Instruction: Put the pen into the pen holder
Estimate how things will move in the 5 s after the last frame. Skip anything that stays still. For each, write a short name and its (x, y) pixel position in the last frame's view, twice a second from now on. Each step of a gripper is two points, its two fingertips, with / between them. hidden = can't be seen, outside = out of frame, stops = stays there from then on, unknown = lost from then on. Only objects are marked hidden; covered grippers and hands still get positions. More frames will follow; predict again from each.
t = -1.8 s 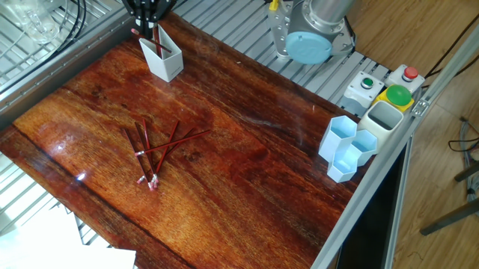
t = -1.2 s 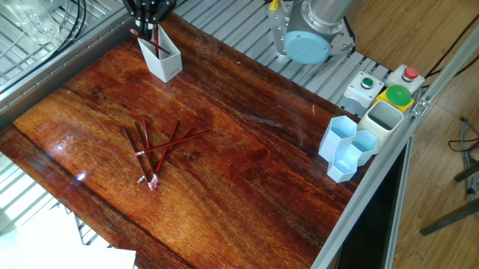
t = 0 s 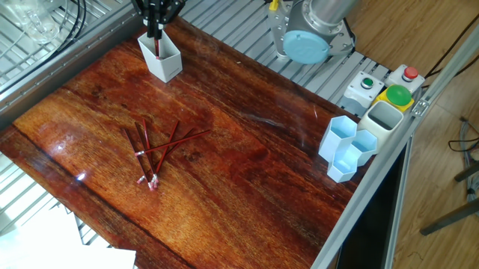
gripper: (159, 39)/(151, 37) (163, 33)/(157, 31) (174, 21)/(174, 21) (191, 9)/(191, 9) (197, 2)/(197, 2) (205, 25)/(205, 25) (197, 36)/(197, 36) (193, 38)/(192, 37) (188, 47)/(188, 47) (181, 52)/(181, 52) (181, 54)/(180, 54)

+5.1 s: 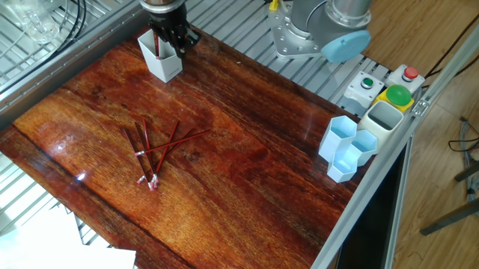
gripper: (182, 56)/(182, 56) (188, 65)/(187, 65) (175, 94)/(175, 94) (153, 103)/(153, 103) (155, 103)/(155, 103) (142, 132)/(141, 132) (131, 164)/(127, 155) (143, 166)/(132, 145) (147, 160)/(131, 137) (151, 161)/(136, 138) (149, 164)/(135, 143)

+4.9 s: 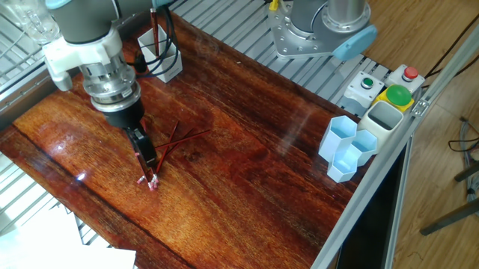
gripper: (150, 164)/(136, 142) (148, 159)/(137, 139) (154, 158)/(144, 140) (157, 159)/(147, 141) (162, 152)/(151, 134) (161, 155)/(152, 139) (162, 155)/(154, 140) (161, 154)/(155, 142) (160, 152)/(156, 142) stops

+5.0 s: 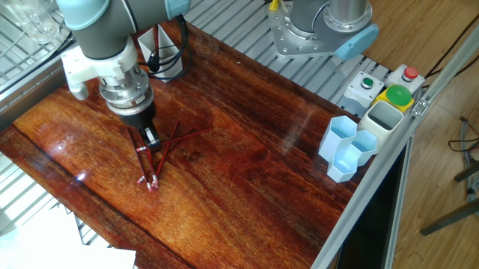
red pencil with eraser: (174, 139) (175, 139) (175, 139) (166, 121) (166, 108) (174, 111) (165, 125) (153, 102) (140, 80) (132, 72) (121, 77)
gripper: (157, 151)/(152, 141) (154, 150)/(152, 147) (153, 146)/(153, 146) (143, 132)/(143, 132) (153, 121)/(152, 121) (162, 131)/(162, 131) (151, 145)/(151, 145) (144, 129)/(143, 129) (131, 94)/(131, 94) (123, 89)/(123, 89) (113, 94)/(113, 94)

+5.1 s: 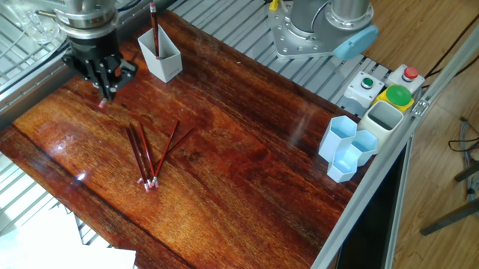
red pencil with eraser: (119, 78) (117, 72) (114, 61) (112, 52) (111, 56) (112, 64) (119, 61) (121, 60) (122, 59) (128, 46) (138, 27)
gripper: (111, 95)/(111, 95) (107, 77)/(106, 77) (102, 60)/(102, 60) (99, 60)/(99, 60) (97, 62)/(96, 62) (100, 67)/(99, 67) (107, 67)/(106, 67) (110, 68)/(109, 67) (107, 69)/(107, 69) (116, 43)/(115, 43) (127, 27)/(127, 27)

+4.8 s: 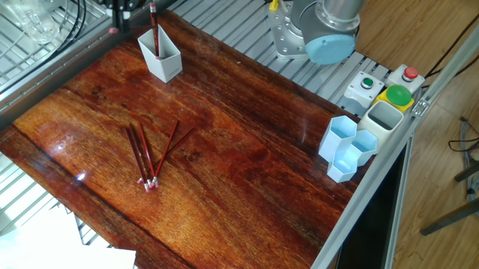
red pencil with eraser: (135, 28) (143, 25) (145, 24) (146, 23) (149, 25) (150, 28) (150, 31) (149, 33) (149, 35) (149, 37) (150, 40)
gripper: (123, 30)/(122, 30) (130, 27)/(130, 27) (131, 26)/(130, 25) (130, 23)/(130, 23) (137, 24)/(136, 24) (141, 28)/(140, 28) (141, 29)/(141, 29) (140, 32)/(140, 32) (140, 32)/(139, 32) (138, 33)/(138, 33) (139, 36)/(138, 36)

